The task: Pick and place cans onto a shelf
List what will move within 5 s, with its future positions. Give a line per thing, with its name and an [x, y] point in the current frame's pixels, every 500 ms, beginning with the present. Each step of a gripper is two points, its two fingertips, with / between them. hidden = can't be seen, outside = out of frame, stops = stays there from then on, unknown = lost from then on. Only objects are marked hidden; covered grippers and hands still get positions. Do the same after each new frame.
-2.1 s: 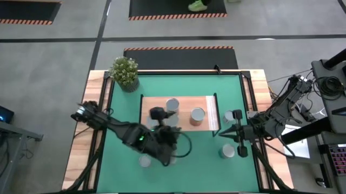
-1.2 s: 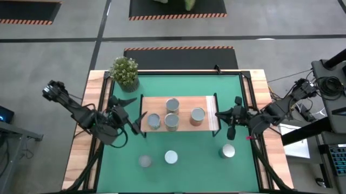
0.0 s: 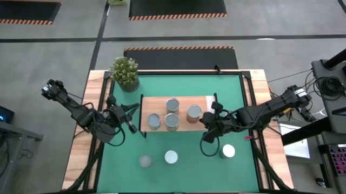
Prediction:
orange can: [194, 114] [191, 110] [187, 105] [185, 102] [183, 101] [182, 99] [180, 99] [176, 98] stops
robot's left gripper: [140, 104]/[140, 104] [140, 104]/[140, 104] [140, 104]/[140, 104] [140, 104]/[140, 104] [140, 104]/[140, 104] [140, 104]/[140, 104] [140, 104]/[140, 104] [140, 104]/[140, 104] [140, 104]/[140, 104] [156, 115]/[156, 115] [157, 103]/[157, 103]
robot's right gripper: [199, 120]/[199, 120] [195, 119]/[195, 119] [192, 111]/[192, 111] [191, 105]/[191, 105] [189, 102]/[189, 102] [190, 98]/[190, 98] [186, 98]/[186, 98] [183, 97]/[183, 97] [183, 96]/[183, 96] [191, 95]/[191, 95] [191, 97]/[191, 97]

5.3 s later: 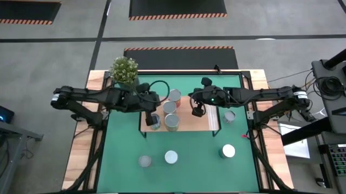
robot's left gripper: [160, 103]/[160, 103] [160, 103]/[160, 103] [163, 105]/[163, 105] [164, 105]/[164, 105] [162, 105]/[162, 105] [161, 125]/[161, 125] [164, 129]/[164, 129] [166, 131]/[166, 131] [169, 127]/[169, 127] [168, 128]/[168, 128] [162, 133]/[162, 133]
robot's right gripper: [189, 95]/[189, 95] [184, 95]/[184, 95] [181, 96]/[181, 96] [180, 95]/[180, 95] [185, 98]/[185, 98] [185, 114]/[185, 114] [186, 120]/[186, 120] [187, 125]/[187, 125] [188, 126]/[188, 126] [188, 118]/[188, 118] [183, 105]/[183, 105]

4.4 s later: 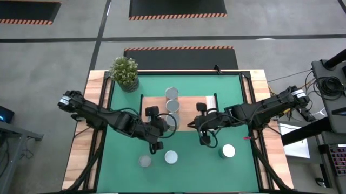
robot's left gripper: [169, 127]/[169, 127] [163, 132]/[163, 132] [162, 134]/[162, 134] [162, 135]/[162, 135] [163, 147]/[163, 147] stops
robot's right gripper: [188, 125]/[188, 125] [184, 104]/[184, 104] [181, 106]/[181, 106] [181, 106]/[181, 106] [188, 122]/[188, 122] [201, 145]/[201, 145] [235, 149]/[235, 149] [233, 151]/[236, 148] [226, 157]/[235, 147] [226, 156]/[236, 146] [226, 155]/[233, 148]

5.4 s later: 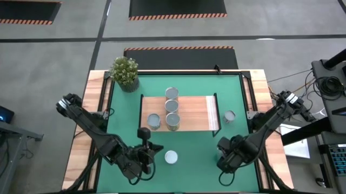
teal-labelled can: [223, 153] [214, 143] [204, 133] [197, 123] [194, 123] [194, 122] [193, 122] [192, 122] stops
robot's left gripper: [163, 147]/[163, 147] [163, 145]/[163, 145] [154, 137]/[154, 137] stops
robot's right gripper: [223, 161]/[230, 151] [211, 159]/[215, 148] [206, 141]/[210, 129] [201, 125]/[204, 114] [195, 126]/[199, 112] [196, 121]/[201, 107] [206, 114]/[207, 111] [204, 117]/[204, 117] [199, 122]/[199, 122] [200, 118]/[200, 118] [193, 121]/[193, 121]

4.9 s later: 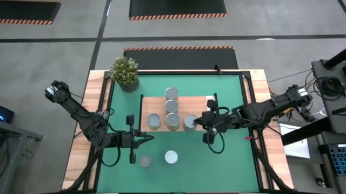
robot's left gripper: [154, 137]/[154, 137] [154, 137]/[154, 137] [154, 137]/[154, 137] [154, 137]/[154, 137] [154, 137]/[154, 137] [154, 137]/[154, 137] [154, 137]/[154, 137] [158, 140]/[158, 140] [165, 154]/[165, 154] [162, 155]/[162, 155] [166, 157]/[166, 157]
robot's right gripper: [194, 121]/[194, 121] [189, 121]/[189, 121] [187, 119]/[187, 119] [186, 120]/[186, 120] [186, 119]/[186, 119] [186, 124]/[186, 124] [194, 148]/[194, 148] [196, 160]/[196, 160] [194, 171]/[194, 171] [191, 165]/[191, 165] [191, 165]/[191, 165]

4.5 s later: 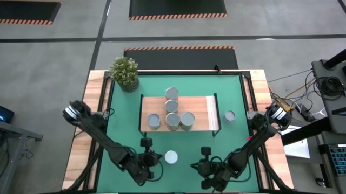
can with shiny white top: [171, 157] [174, 158] [176, 158] [179, 158] [179, 158] [180, 159] [181, 159] [183, 163] [197, 155] [205, 136] [207, 118]
robot's left gripper: [162, 155]/[162, 155] [166, 157]/[166, 157] [169, 163]/[169, 163] [171, 156]/[171, 156] [173, 159]/[173, 159] [174, 160]/[174, 160] [174, 161]/[174, 161] [173, 163]/[173, 163] [171, 170]/[171, 170] [166, 171]/[166, 171] [158, 158]/[158, 158]
robot's right gripper: [191, 165]/[191, 165] [191, 165]/[191, 165] [192, 163]/[192, 163] [191, 162]/[191, 159] [188, 166]/[191, 154] [187, 166]/[189, 152] [180, 166]/[181, 153] [181, 168]/[182, 157] [197, 166]/[196, 153] [211, 136]/[212, 124] [209, 119]/[212, 108]

